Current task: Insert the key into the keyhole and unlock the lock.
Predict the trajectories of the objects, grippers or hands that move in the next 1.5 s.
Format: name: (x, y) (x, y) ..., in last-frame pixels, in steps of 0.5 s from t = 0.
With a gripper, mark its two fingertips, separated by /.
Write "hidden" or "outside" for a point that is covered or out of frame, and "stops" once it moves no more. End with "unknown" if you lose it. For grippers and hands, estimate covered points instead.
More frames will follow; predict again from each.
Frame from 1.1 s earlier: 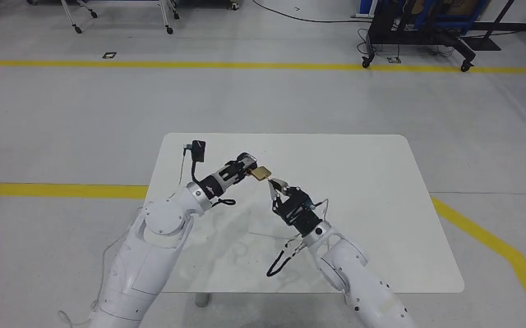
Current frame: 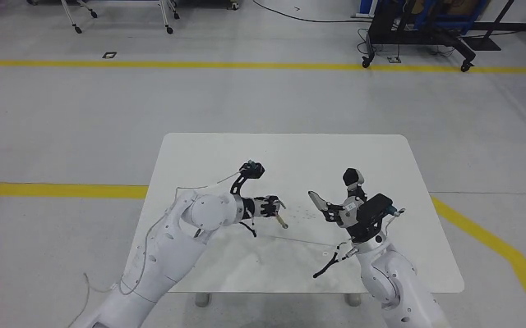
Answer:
robot's left gripper: (282, 205)/(283, 205) (278, 208)/(291, 212) (250, 171)/(285, 182) (216, 139)/(256, 155)
robot's right gripper: (309, 194)/(352, 169) (309, 194)/(352, 169) (331, 179)/(372, 162) (369, 165)/(400, 158)

